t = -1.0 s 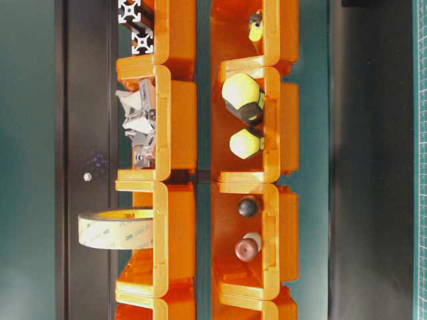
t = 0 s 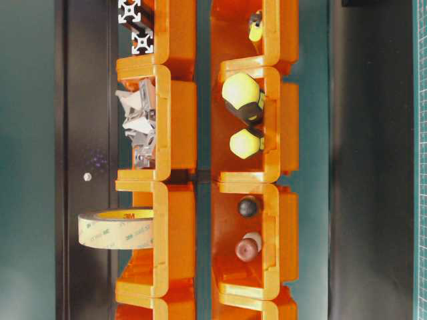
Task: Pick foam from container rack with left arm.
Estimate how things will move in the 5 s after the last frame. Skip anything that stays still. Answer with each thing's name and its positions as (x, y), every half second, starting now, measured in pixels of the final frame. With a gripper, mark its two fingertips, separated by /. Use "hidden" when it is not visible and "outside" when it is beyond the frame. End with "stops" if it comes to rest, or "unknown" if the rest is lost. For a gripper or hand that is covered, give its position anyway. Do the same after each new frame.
roll of 3M foam tape: (125, 228) (125, 228) (125, 228) (115, 226) (62, 215) (44, 225) (171, 235) (377, 236) hidden hidden hidden
black gripper: outside (10, 253)/(71, 279) (52, 215)/(110, 250) (66, 194)/(115, 229) (37, 188)/(61, 211) (17, 175)/(34, 194) (157, 208)/(176, 229) (402, 276)/(420, 302) (398, 266)/(425, 309) (372, 248)/(412, 288) (226, 285)/(259, 318)

